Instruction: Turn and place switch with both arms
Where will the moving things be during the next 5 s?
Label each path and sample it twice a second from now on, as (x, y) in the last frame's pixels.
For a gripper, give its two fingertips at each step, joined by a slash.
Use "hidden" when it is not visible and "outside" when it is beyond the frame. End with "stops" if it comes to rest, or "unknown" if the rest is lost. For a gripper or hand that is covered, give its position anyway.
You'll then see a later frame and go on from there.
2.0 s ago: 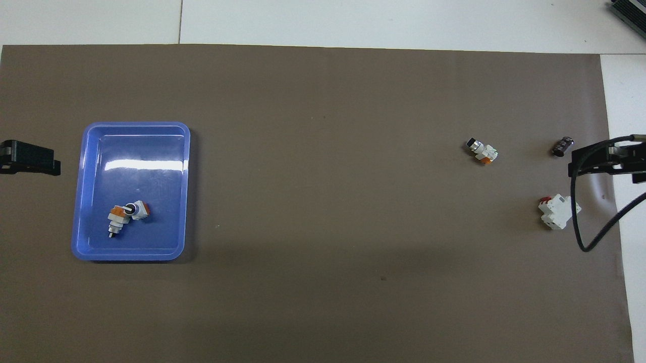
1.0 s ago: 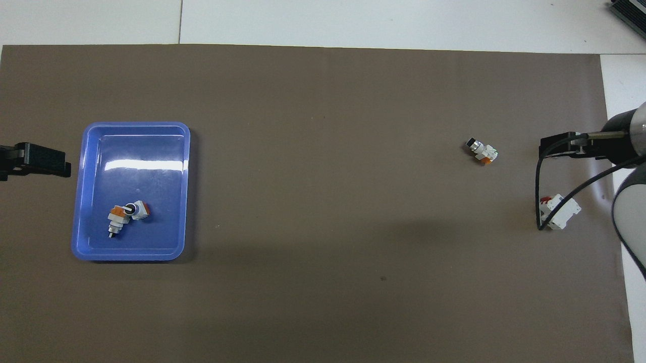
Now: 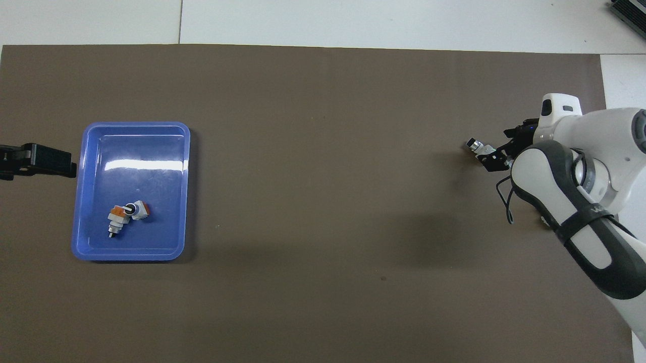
white rotary switch with black knob: (482, 151) (482, 151) (477, 149) (460, 144) (381, 156) (274, 178) (240, 191) (231, 191) (229, 191) stops
robot's left gripper: (69, 170)/(10, 173) (67, 172)/(7, 175) (66, 174)/(7, 177) (65, 174)/(6, 177) (68, 174)/(9, 178) (102, 184)/(61, 198) (136, 183)/(107, 199) (182, 185)/(154, 193) (181, 173)/(154, 174) (197, 164)/(172, 165) (157, 165)/(139, 167)
robot's right gripper: (505, 134)/(481, 158) (500, 144)/(480, 169) (493, 146)/(478, 165) (475, 148)/(470, 158) (383, 148)/(380, 161) (274, 174)/(268, 190) (248, 186)/(242, 203) (237, 185)/(231, 203) stops

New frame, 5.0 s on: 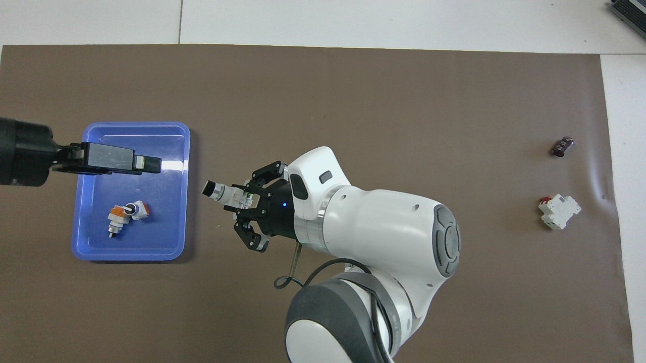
robot's left gripper: (159, 165)/(141, 168) (179, 164)/(165, 165) (189, 169)/(176, 165) (194, 175)/(182, 169) (193, 176)/(183, 171) (190, 177)/(180, 172) (195, 178)/(186, 173) (198, 179)/(193, 176) (198, 179)/(196, 178) (201, 176)/(198, 176) (202, 175)/(199, 179)

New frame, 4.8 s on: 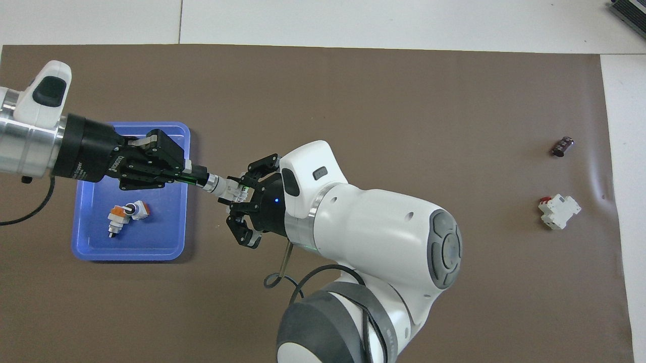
white rotary switch with black knob: (222, 187) (220, 190) (217, 194) (215, 198) (177, 193) (130, 181) (115, 187) (123, 186) (112, 178) (107, 175) (107, 175)
robot's left gripper: (203, 174)/(200, 177) (201, 178)/(198, 182) (194, 183)/(192, 189) (185, 185)/(183, 191) (157, 185)/(155, 190) (110, 171)/(107, 176) (99, 181)/(96, 184) (100, 177)/(84, 190) (90, 159)/(59, 180) (105, 163)/(62, 171) (60, 179)/(14, 180)
robot's right gripper: (230, 180)/(223, 198) (229, 183)/(222, 201) (224, 188)/(217, 205) (225, 181)/(213, 209) (255, 154)/(230, 203) (361, 101)/(331, 138) (450, 78)/(416, 106) (539, 104)/(497, 115) (633, 152)/(580, 150) outside/(604, 164) outside/(604, 161)

